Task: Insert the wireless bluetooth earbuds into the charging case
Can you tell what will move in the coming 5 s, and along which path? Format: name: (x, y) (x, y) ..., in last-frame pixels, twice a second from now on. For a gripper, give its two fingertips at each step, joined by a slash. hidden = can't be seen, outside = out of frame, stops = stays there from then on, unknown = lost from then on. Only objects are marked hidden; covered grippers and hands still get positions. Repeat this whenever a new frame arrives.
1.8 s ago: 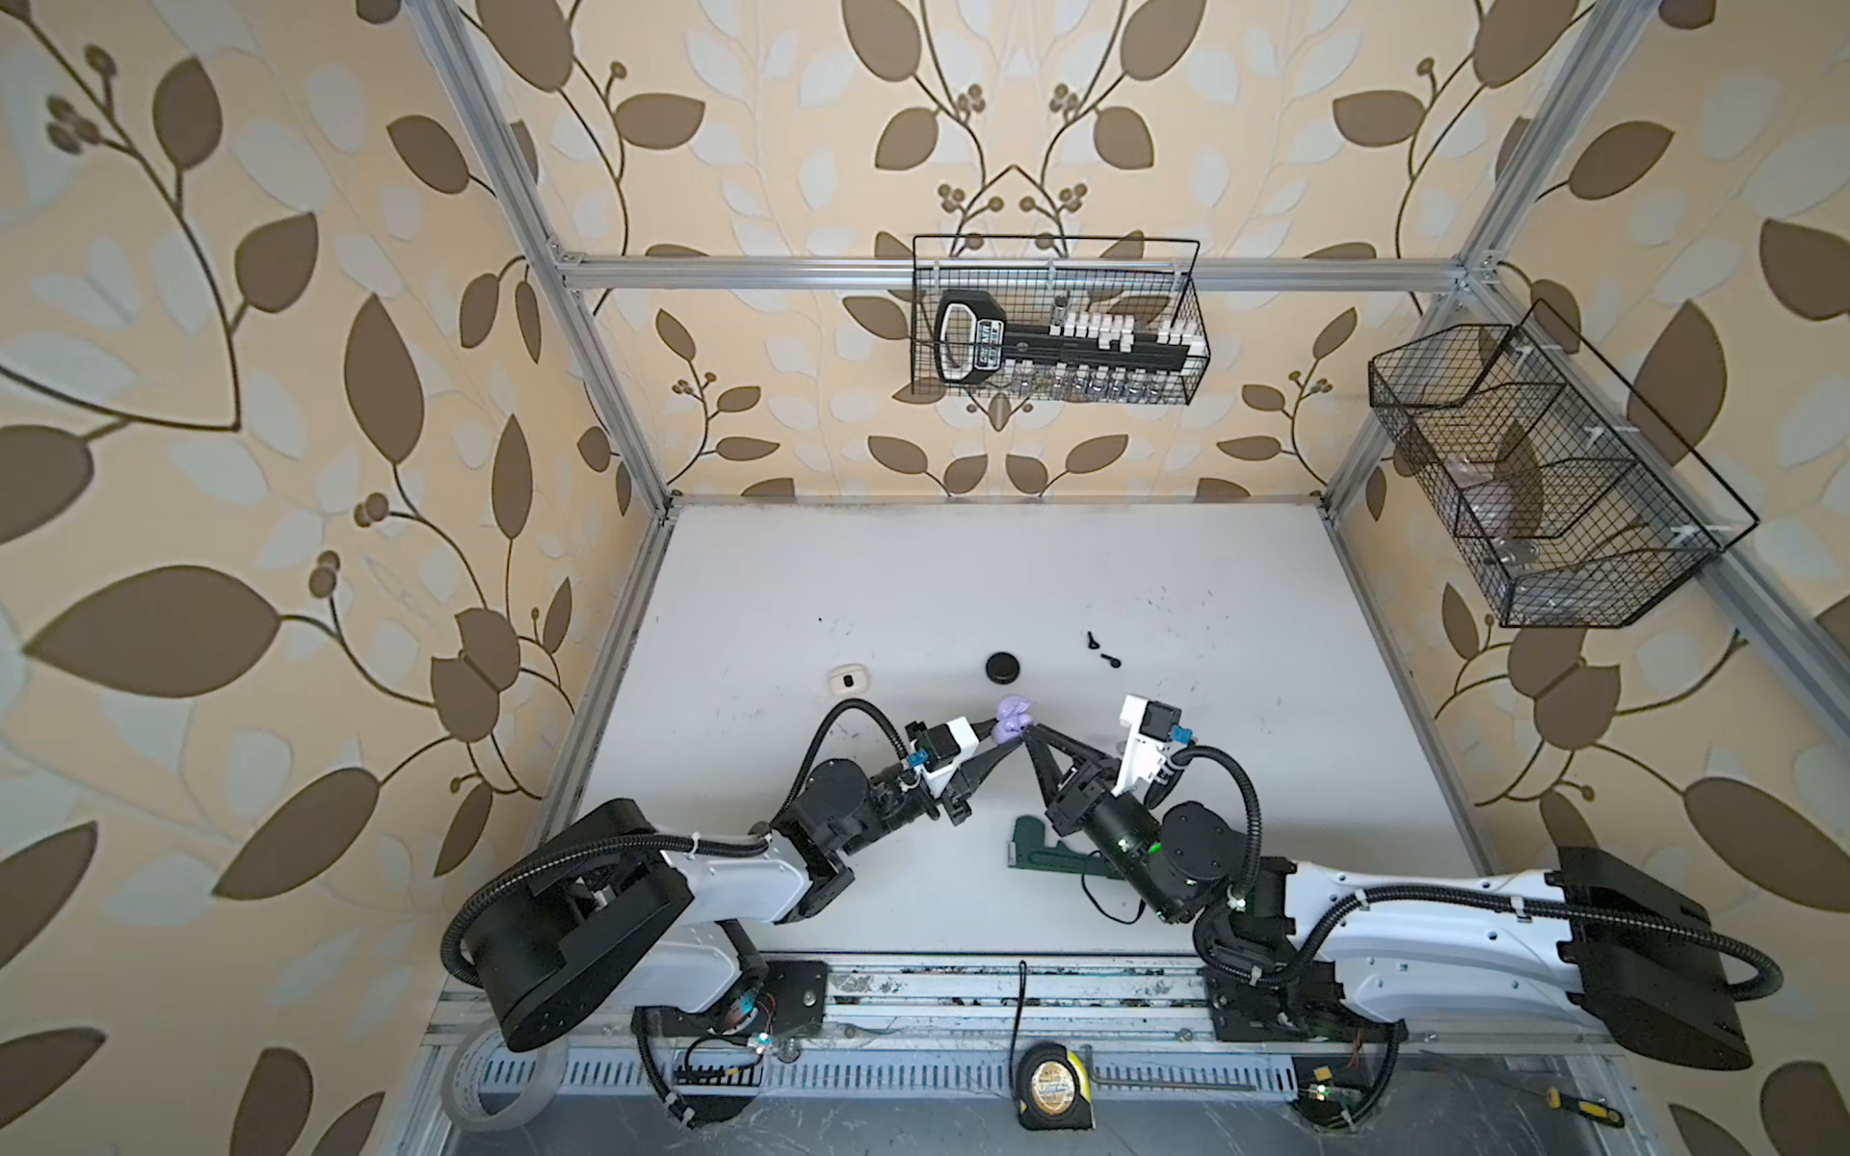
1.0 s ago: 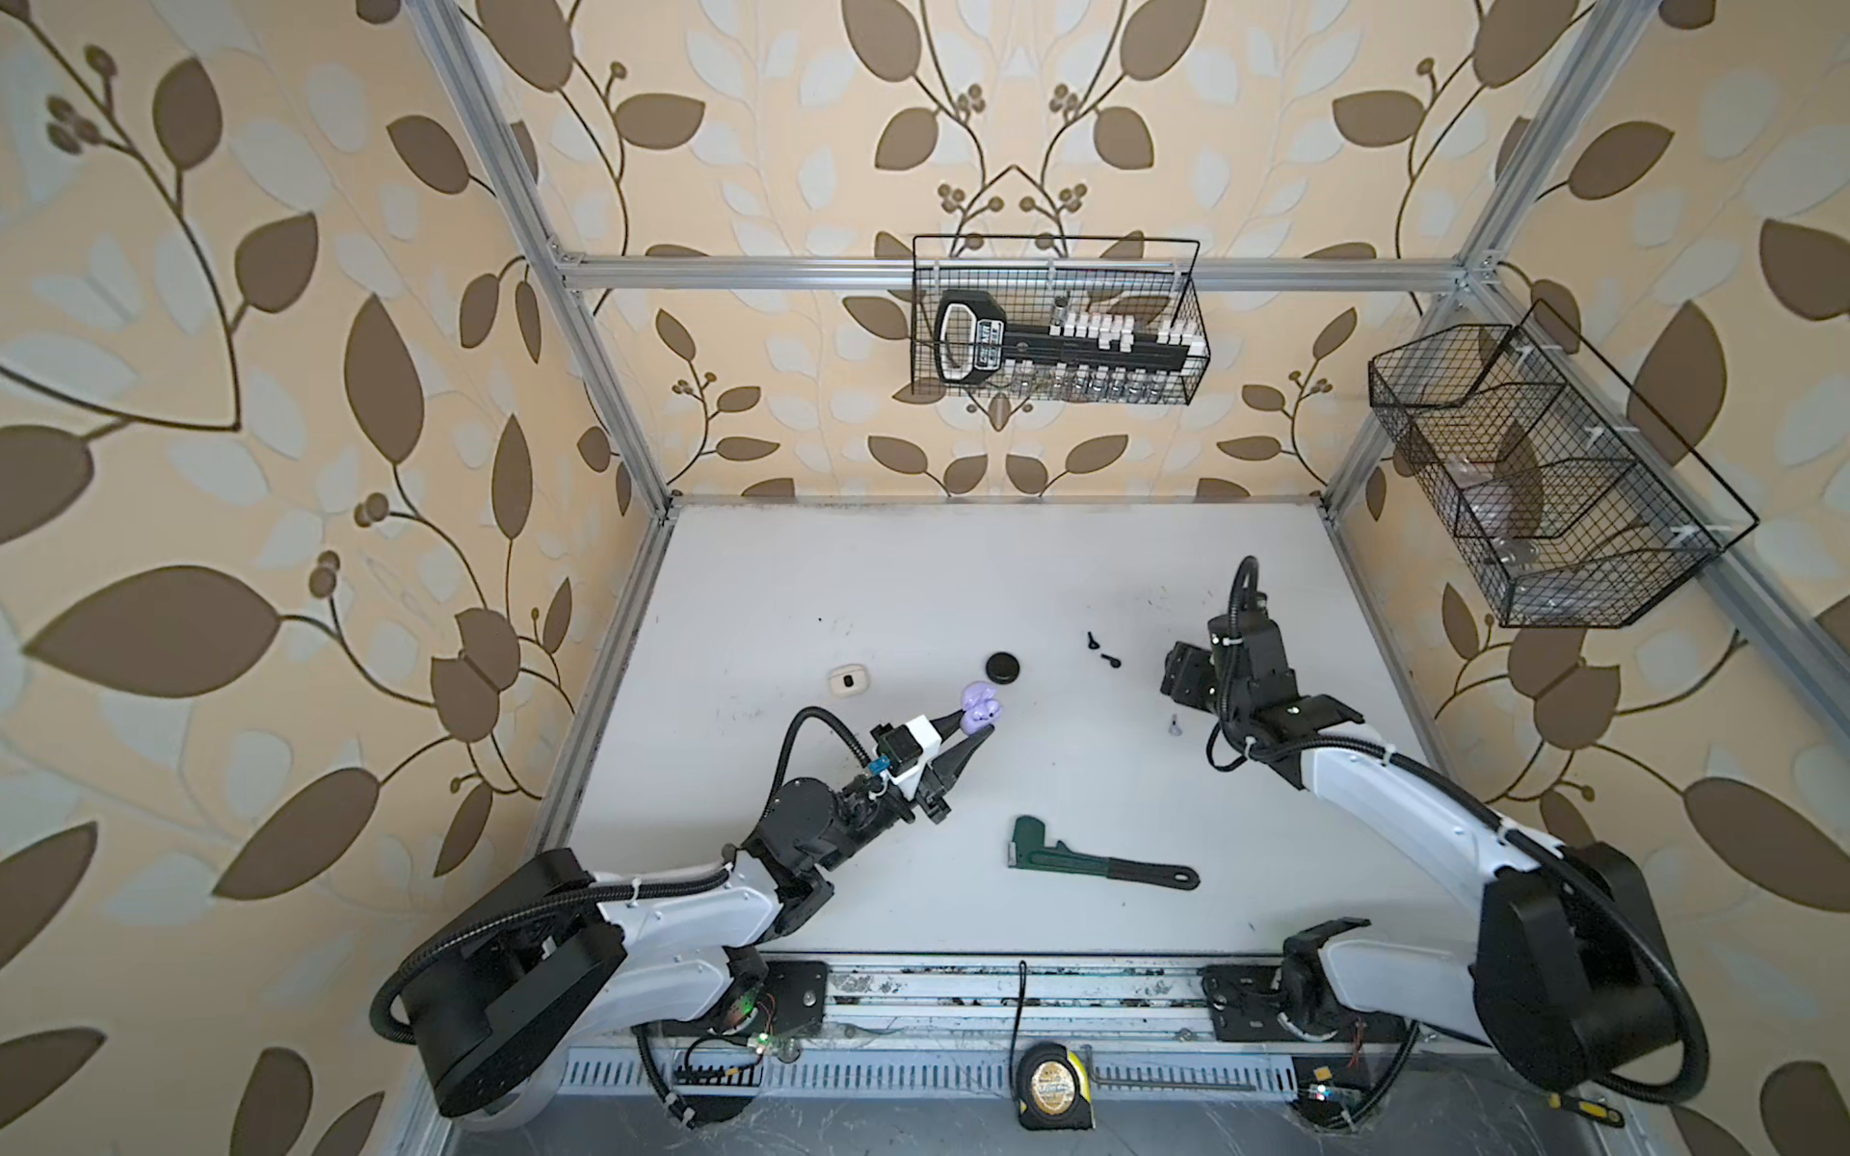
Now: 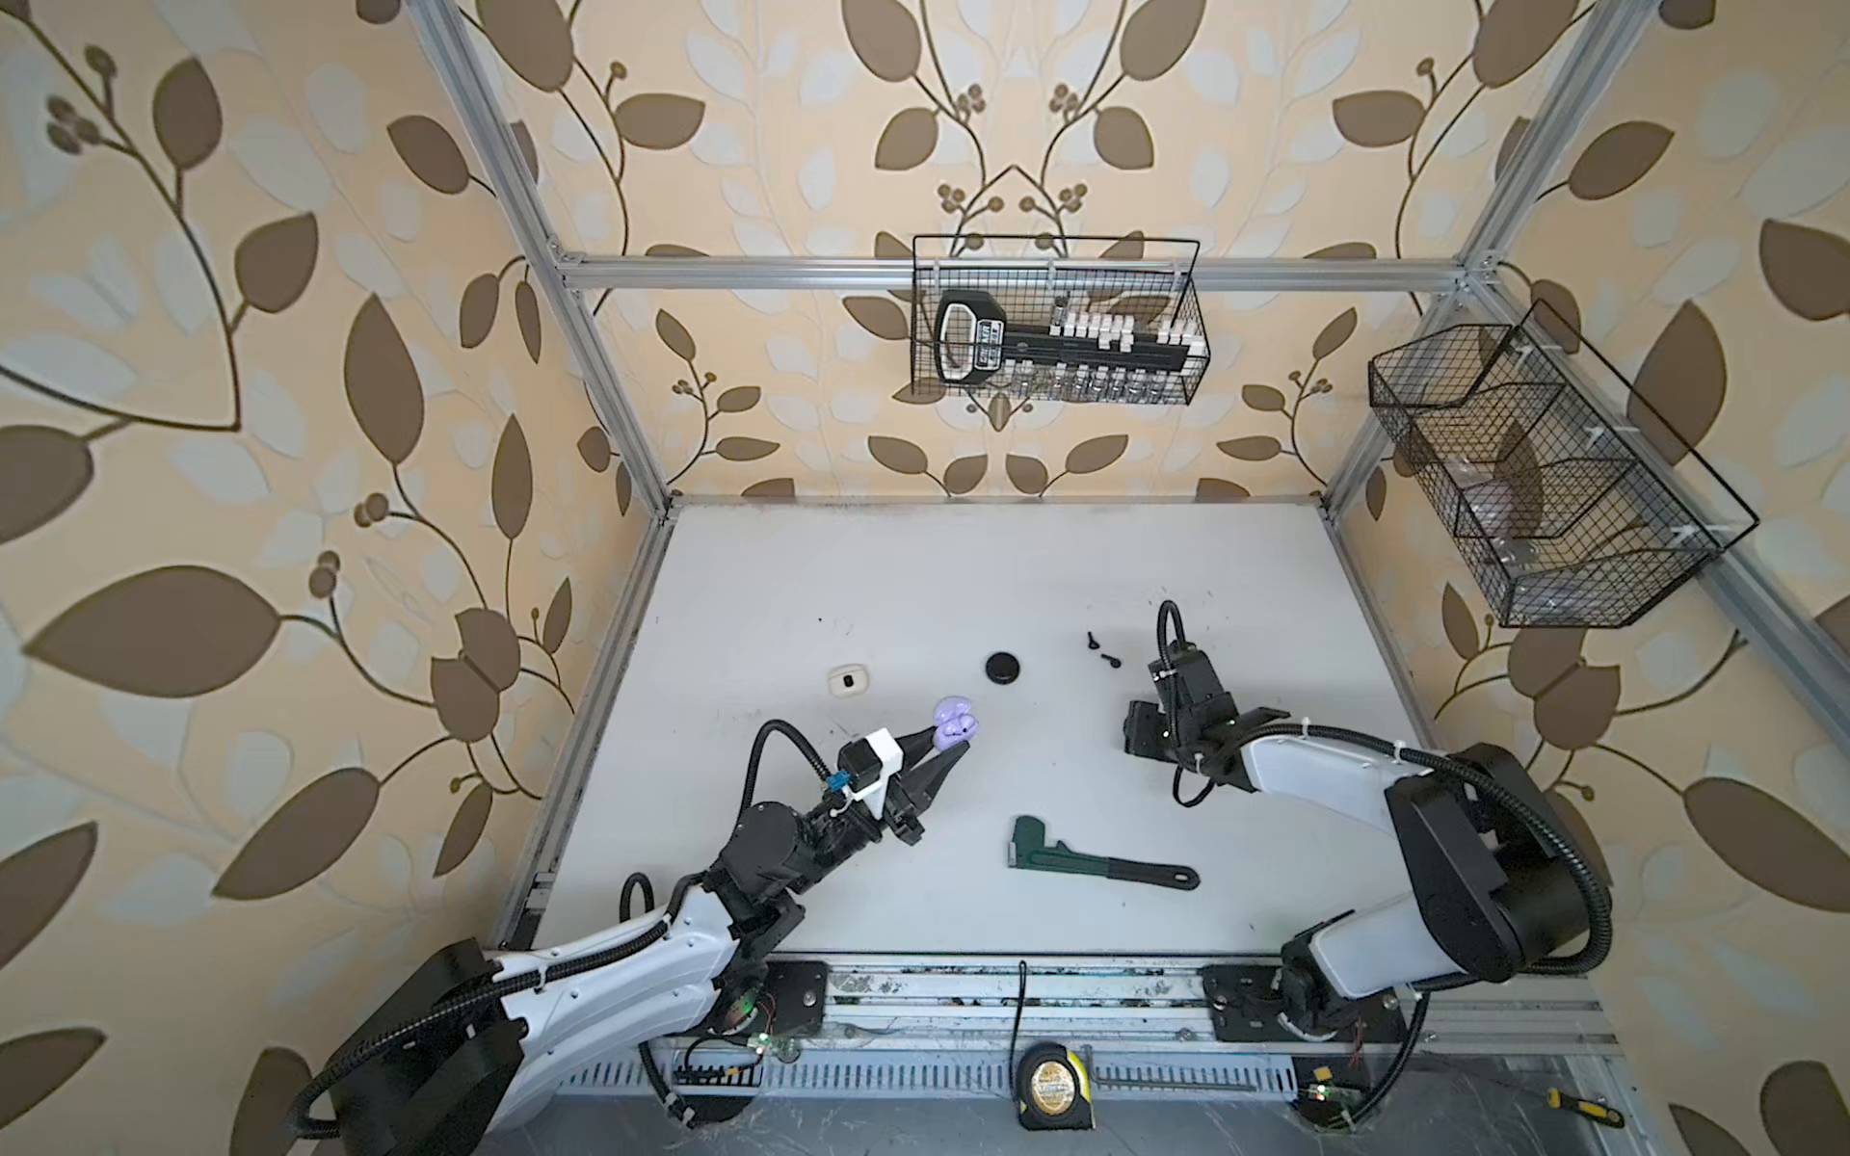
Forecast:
purple charging case: (951, 720) (945, 722) (951, 728) (957, 731) (957, 731) (957, 731) (957, 731) (974, 742) (1010, 740) (1035, 739) (1038, 740)
purple earbud: hidden hidden hidden hidden hidden hidden hidden hidden (1090, 694) (1066, 701) (1046, 708)
robot's left gripper: (953, 726)/(964, 741) (946, 728)/(957, 743) (952, 735)/(963, 749) (956, 737)/(966, 752) (956, 737)/(966, 751) (956, 737)/(966, 751) (956, 737)/(966, 751) (969, 749)/(979, 764) (1006, 740)/(1014, 755) (1043, 749)/(1051, 764) (1037, 739)/(1046, 753)
robot's right gripper: (1127, 727)/(1167, 734) (1102, 699)/(1138, 704) (1140, 705)/(1179, 710) (1143, 717)/(1172, 719) (1144, 717)/(1168, 719) (1146, 714)/(1166, 716) (1152, 714)/(1163, 714) (1158, 712)/(1166, 712) (1120, 677)/(1128, 677) (1050, 708)/(1056, 707) (1050, 711)/(1056, 711)

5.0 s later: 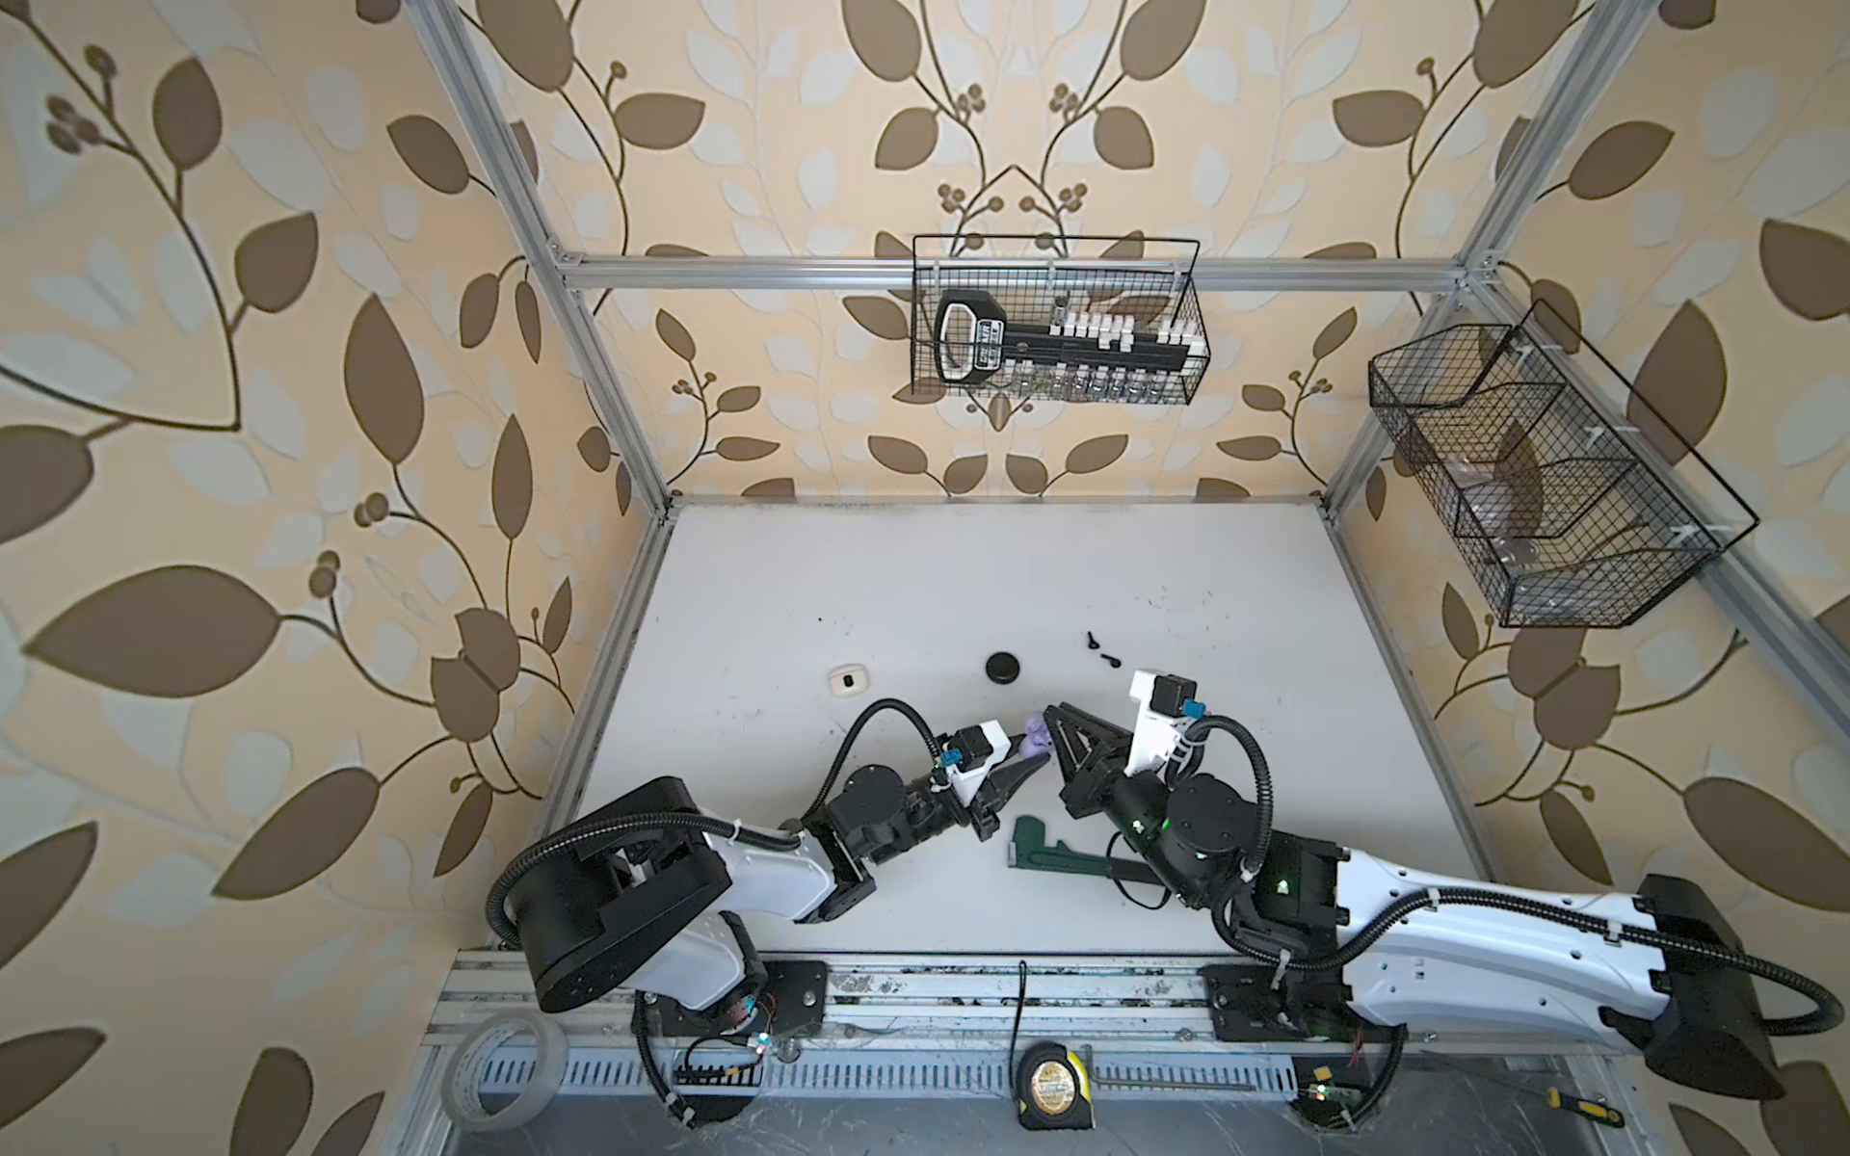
purple charging case: (1038, 740) (1032, 734) (1029, 734) (1028, 739) (1038, 752) (1044, 762) (1045, 768) (1046, 773) (1025, 753) (929, 649) (914, 655)
robot's left gripper: (1037, 739)/(1046, 753) (1035, 733)/(1044, 748) (1032, 733)/(1042, 748) (1032, 735)/(1041, 750) (1034, 740)/(1043, 756) (1046, 777)/(1051, 795) (1043, 777)/(1048, 795) (1043, 776)/(1049, 795) (1026, 750)/(1033, 766) (923, 650)/(932, 648) (917, 663)/(923, 657)
robot's right gripper: (1050, 711)/(1056, 711) (1041, 717)/(1047, 716) (1038, 719)/(1044, 718) (1027, 728)/(1039, 726) (1059, 724)/(1082, 719) (1081, 706)/(1106, 703) (1045, 735)/(1069, 723) (1055, 758)/(1074, 740) (1091, 741)/(1111, 724) (1095, 730)/(1125, 718) (1100, 724)/(1131, 714)

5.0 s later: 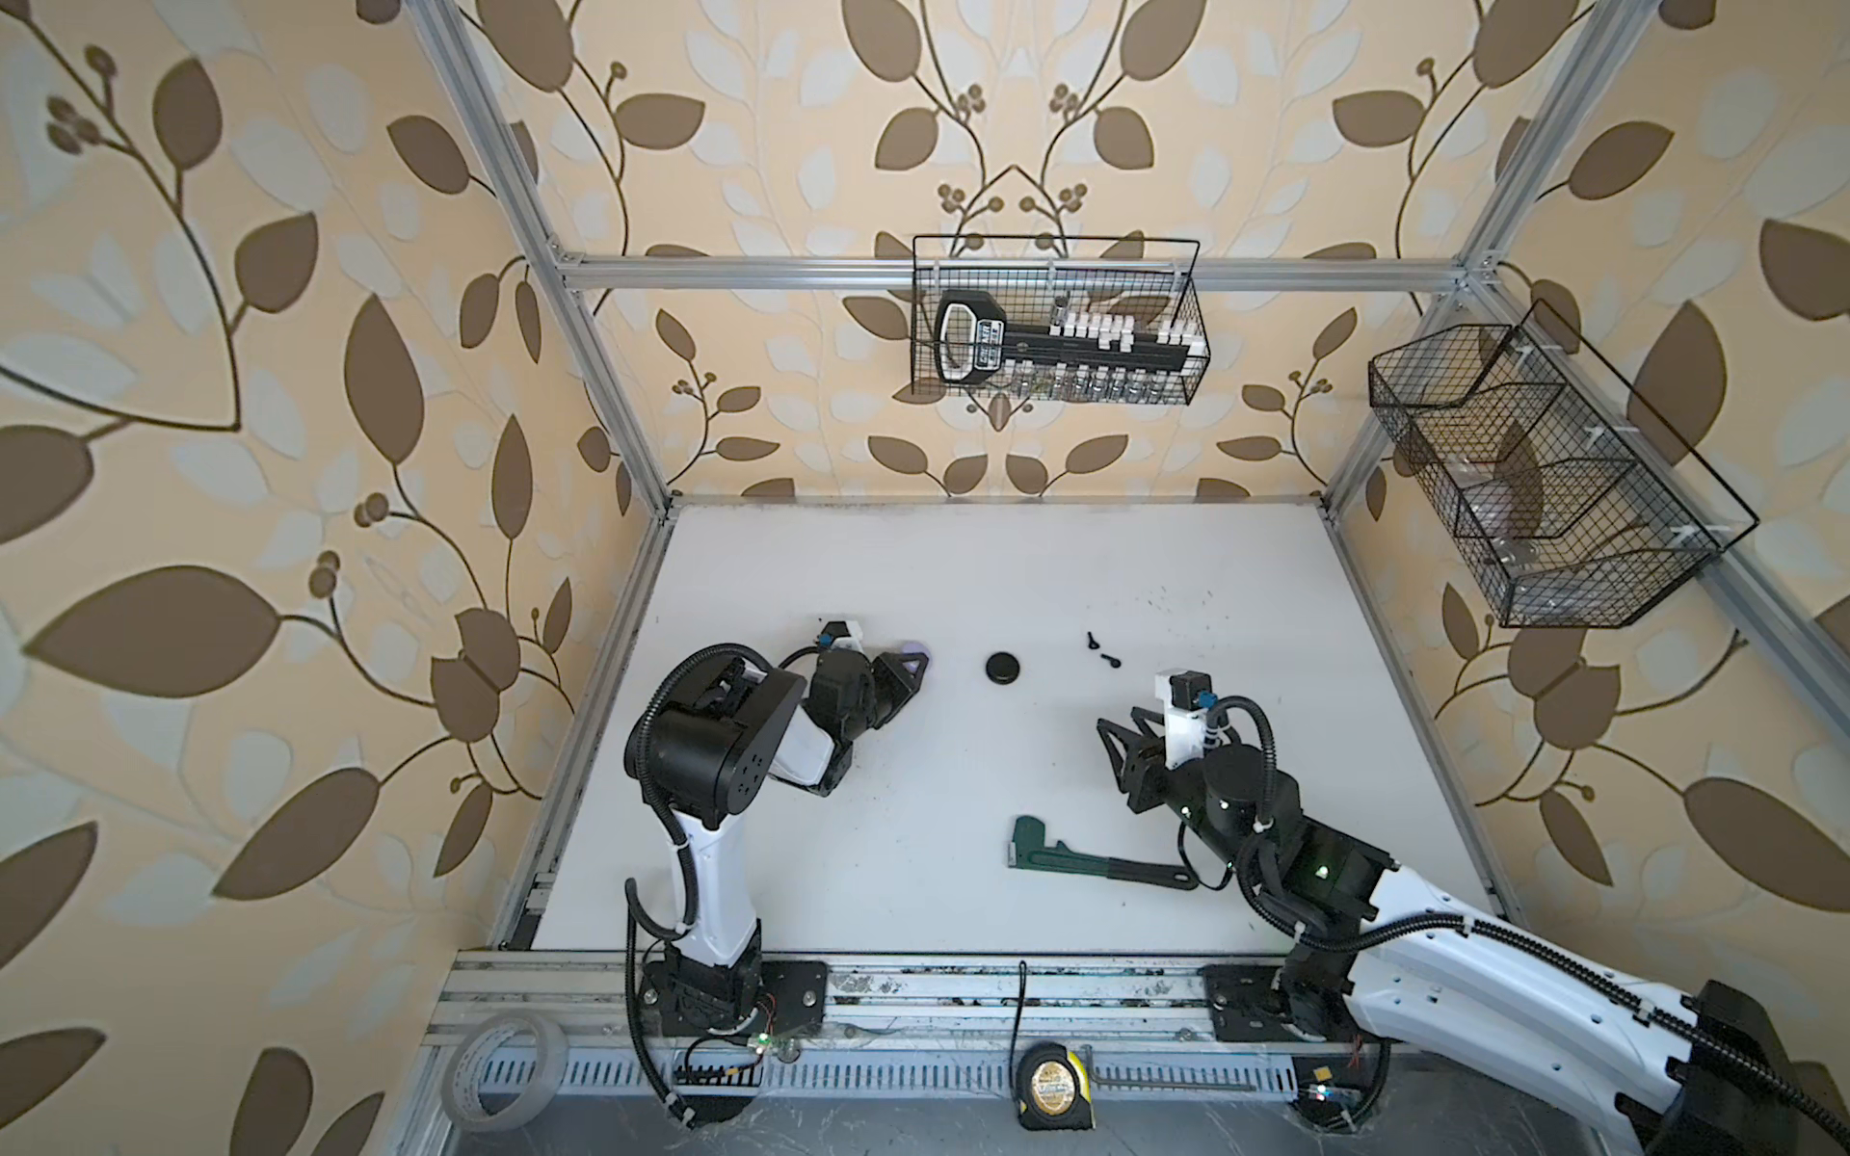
robot's left gripper: (918, 665)/(924, 658) (937, 669)/(945, 662) (928, 664)/(951, 645) (876, 612)/(928, 582) (837, 594)/(897, 576) (831, 608)/(896, 604) (825, 602)/(892, 600) (823, 601)/(891, 599) (826, 605)/(892, 605) (872, 617)/(926, 622) (925, 628)/(954, 653)
robot's right gripper: (1100, 724)/(1131, 714) (1099, 721)/(1134, 712) (1075, 686)/(1121, 669) (1022, 674)/(1067, 642) (987, 655)/(1031, 628) (983, 672)/(1023, 646) (976, 690)/(1005, 668) (980, 689)/(1008, 667) (987, 681)/(1011, 664) (1021, 692)/(1044, 674) (1010, 686)/(1036, 657)

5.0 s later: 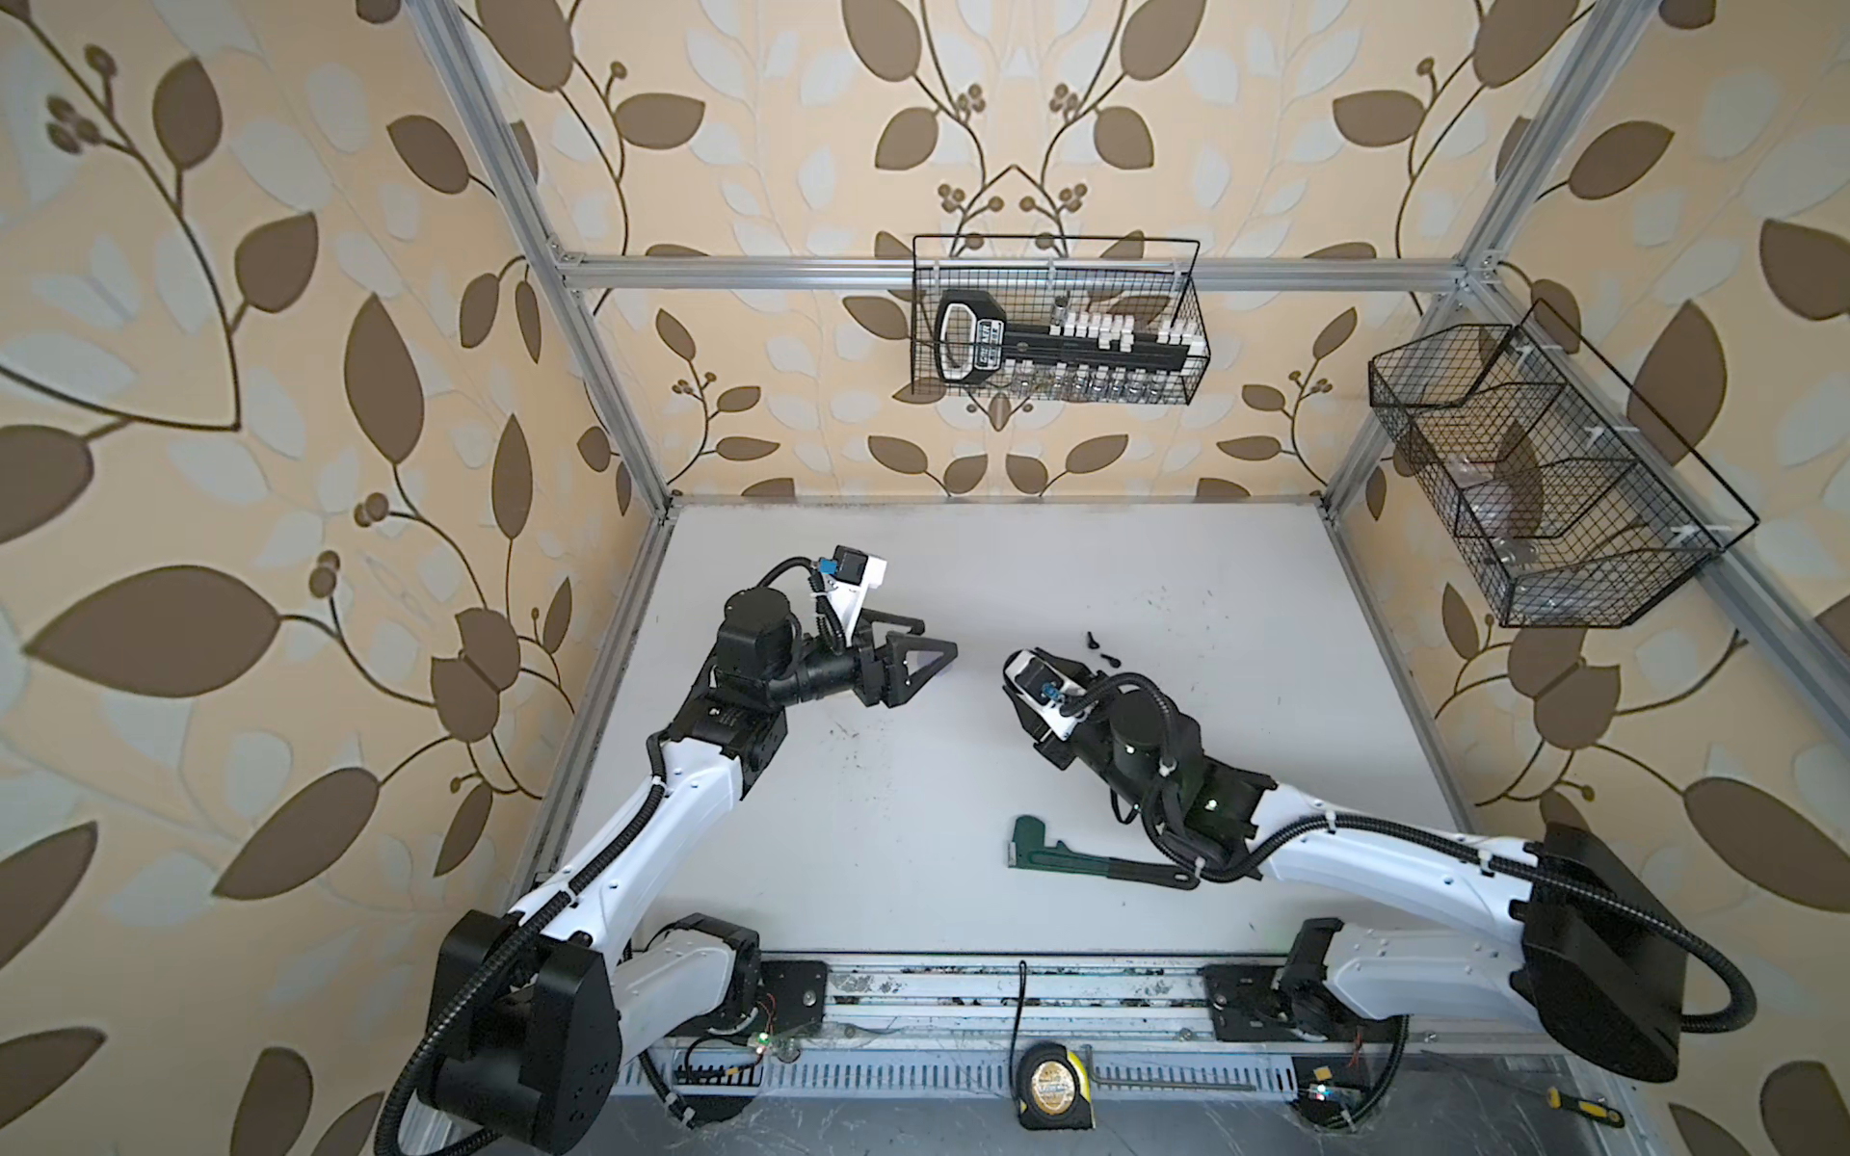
black charging case: hidden (1017, 673) (1006, 670) (994, 666) (988, 664) (986, 662) (991, 679) (991, 711) (991, 714) (991, 711) (986, 691)
robot's left gripper: (924, 625)/(953, 649) (947, 655)/(964, 682) (967, 666)/(980, 688) (979, 670)/(989, 688) (982, 667)/(989, 680) (983, 664)/(988, 674) (985, 677)/(990, 689) (985, 707)/(988, 723) (985, 717)/(987, 733) (986, 719)/(988, 735) (982, 695)/(986, 711)
robot's right gripper: (1009, 685)/(1034, 656) (1001, 688)/(1028, 655) (990, 692)/(1016, 659) (972, 689)/(998, 656) (966, 684)/(992, 651) (967, 678)/(993, 646) (982, 710)/(1021, 659) (1007, 731)/(1039, 686) (1005, 712)/(1030, 679) (1014, 698)/(1041, 668) (1137, 606)/(1178, 605)

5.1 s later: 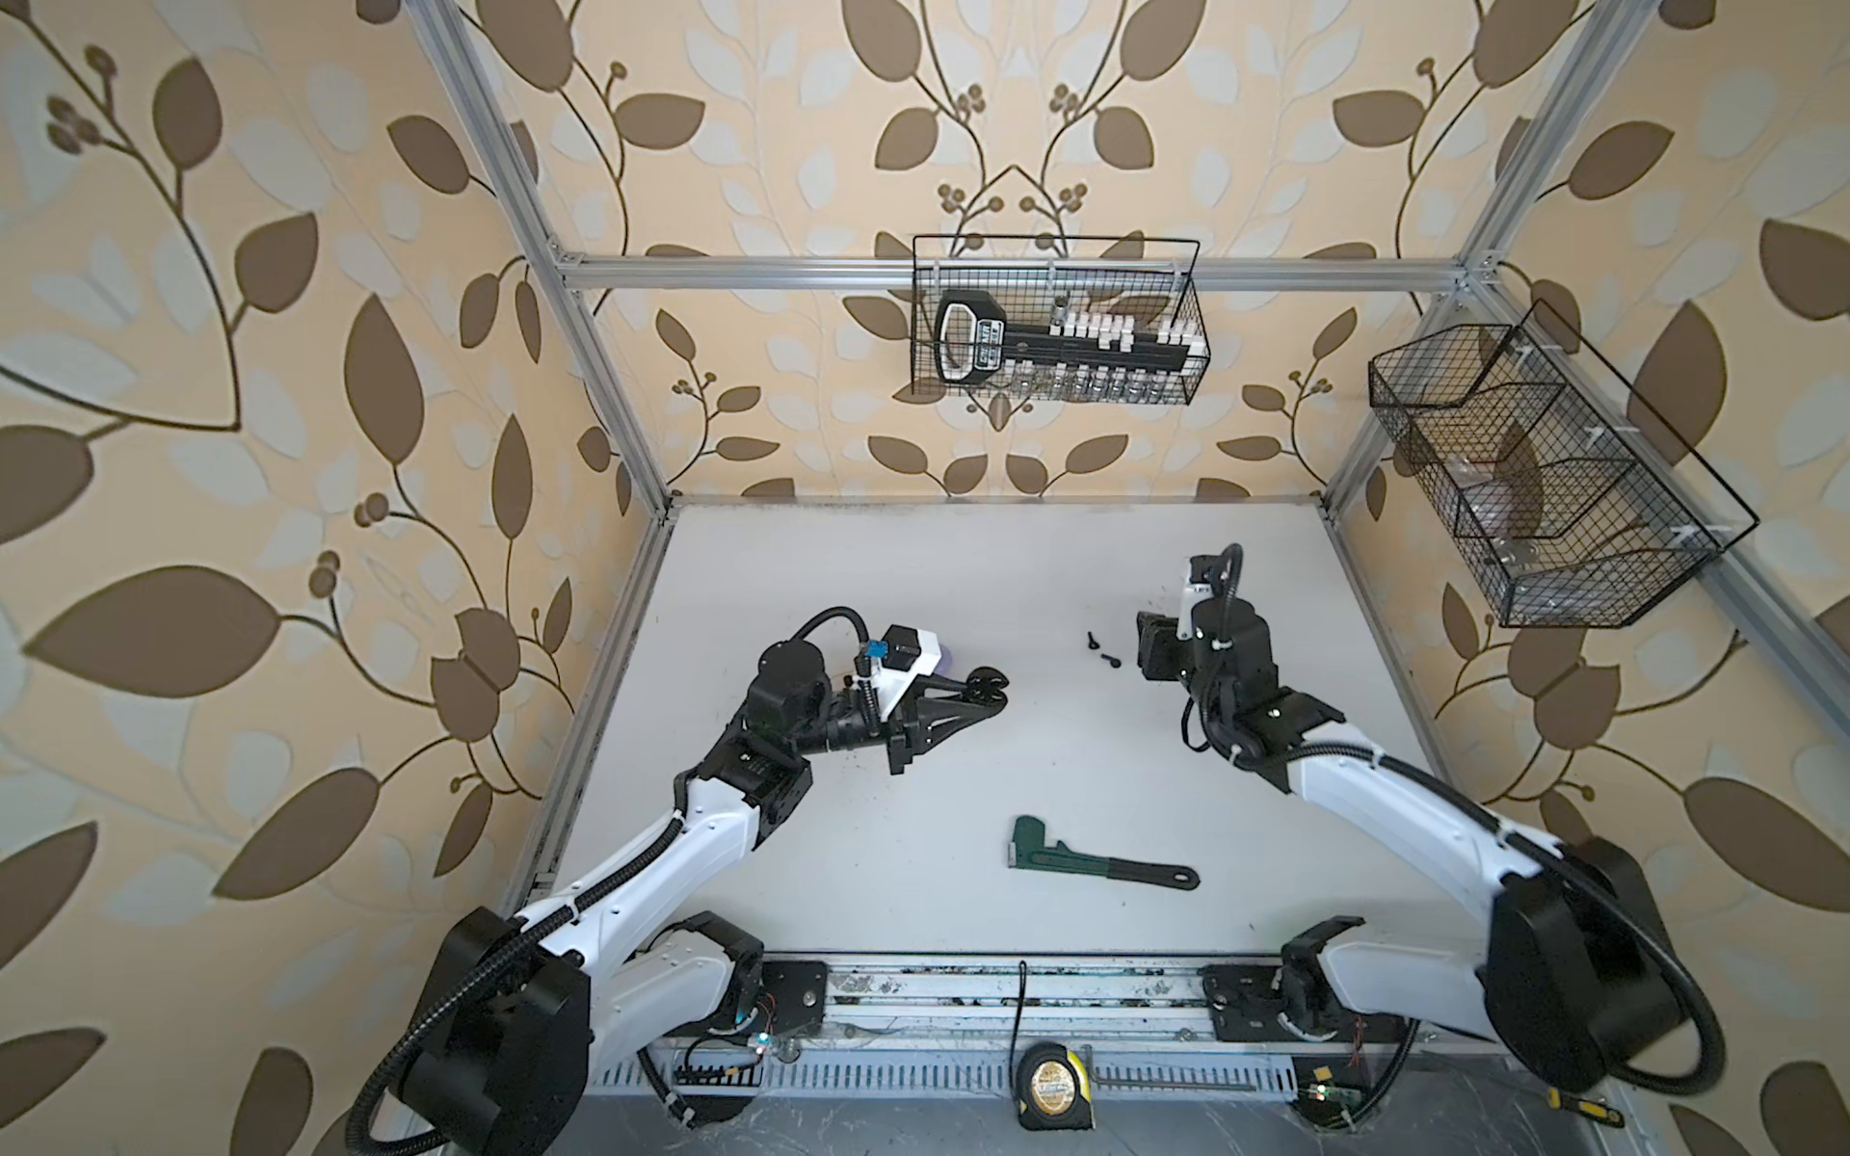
black charging case: (986, 688) (986, 685) (986, 685) (986, 683) (986, 682) (986, 679) (986, 679) (988, 677) (1008, 671) (1027, 668) (1032, 666)
robot's left gripper: (981, 695)/(985, 710) (980, 693)/(985, 708) (980, 692)/(984, 707) (980, 690)/(984, 705) (980, 689)/(985, 704) (980, 688)/(985, 703) (980, 687)/(985, 702) (980, 686)/(985, 702) (1004, 684)/(1008, 698) (1024, 671)/(1029, 683) (1030, 669)/(1035, 682)
robot's right gripper: (1139, 617)/(1179, 619) (1106, 640)/(1137, 641) (1113, 655)/(1138, 655) (1128, 676)/(1150, 677) (1125, 677)/(1143, 679) (1126, 682)/(1140, 683) (1126, 681)/(1138, 683) (1128, 682)/(1134, 683) (1150, 656)/(1155, 657) (1117, 651)/(1121, 651) (1071, 656)/(1075, 655)

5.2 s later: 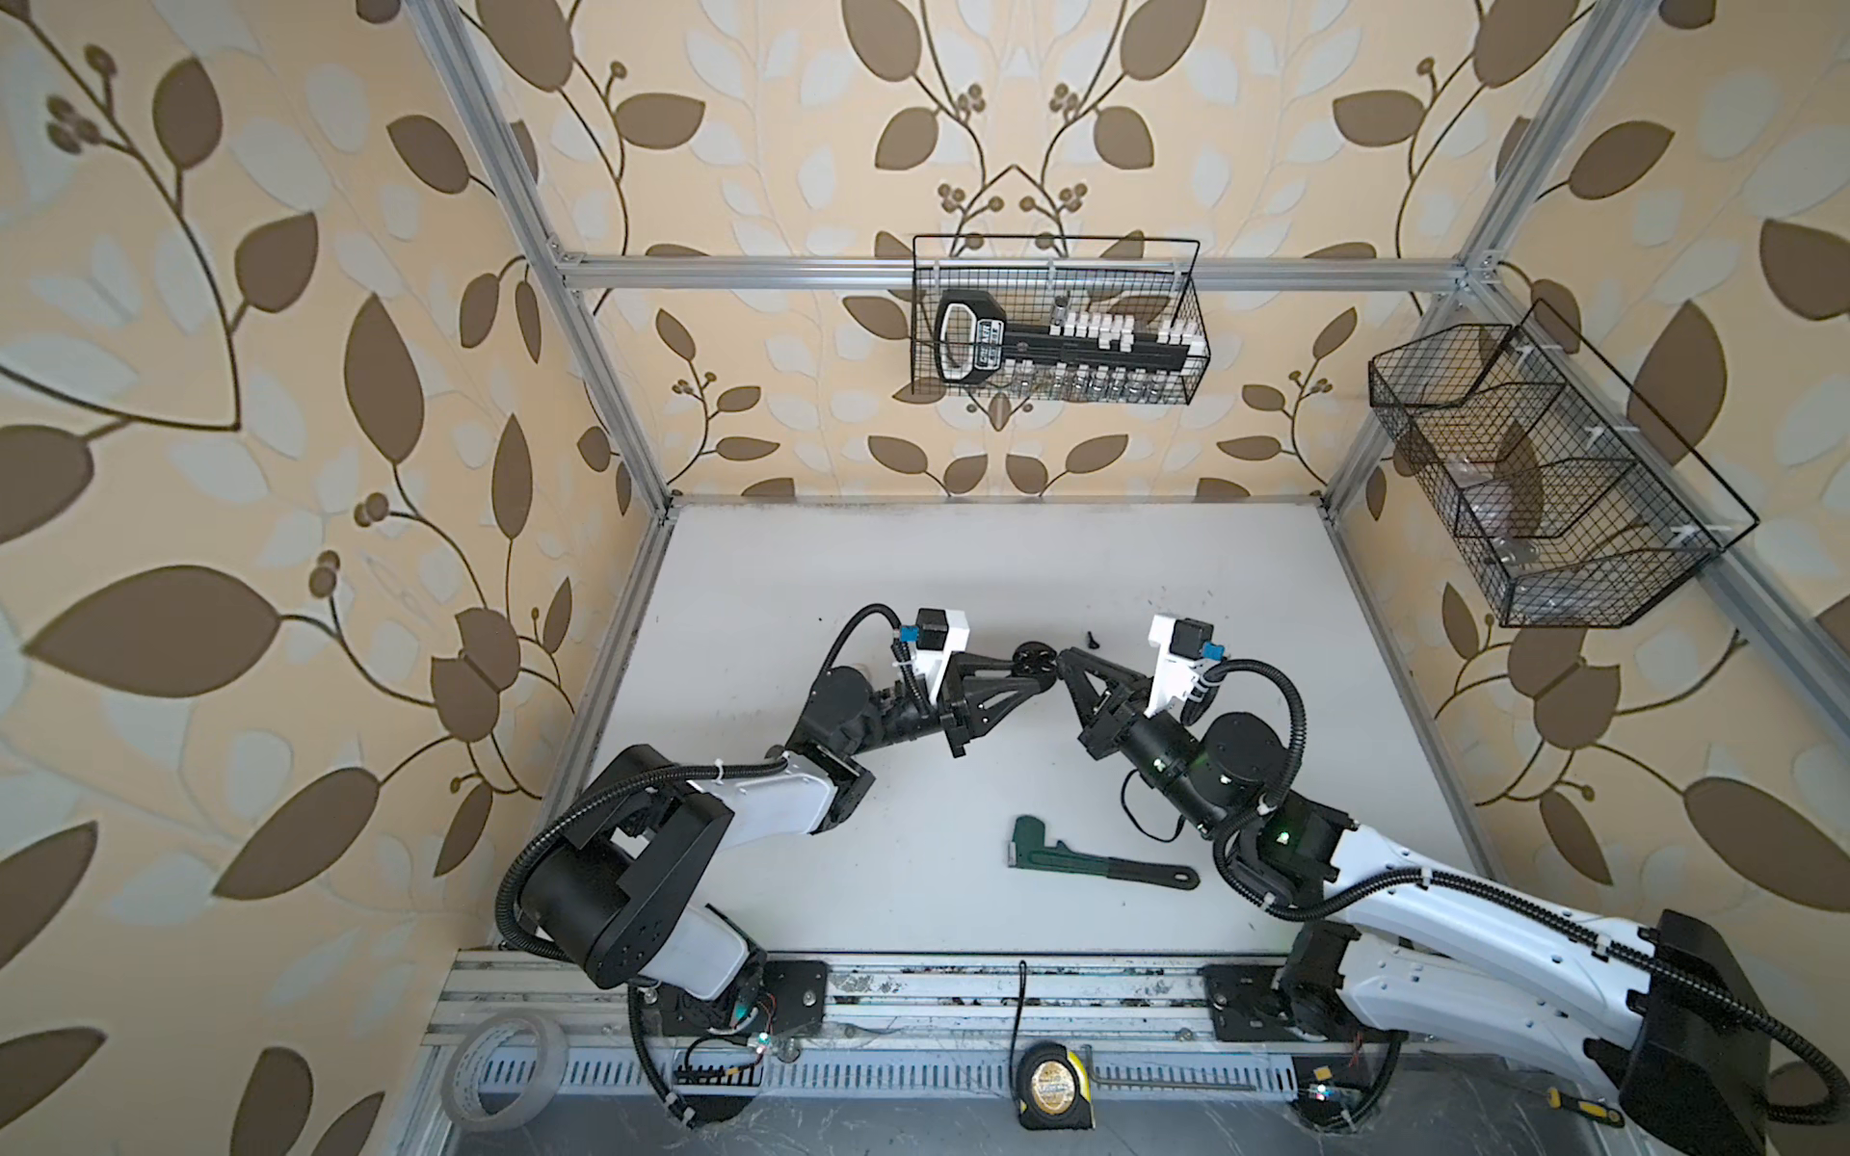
black earbud: (1061, 653) (1047, 649) (1037, 646) (1032, 647) (1033, 651) (1034, 654) (1032, 656) (1031, 657) (1025, 661) stops
robot's right gripper: (1061, 657)/(1065, 656) (1048, 651)/(1053, 650) (1042, 642)/(1046, 641) (1031, 647)/(1035, 646) (1037, 655)/(1041, 654) (1037, 660)/(1040, 659) (1035, 661)/(1038, 661) (1034, 662)/(1037, 662) (1030, 666)/(1033, 666) (1029, 671)/(1032, 671) (1023, 681)/(1037, 680)

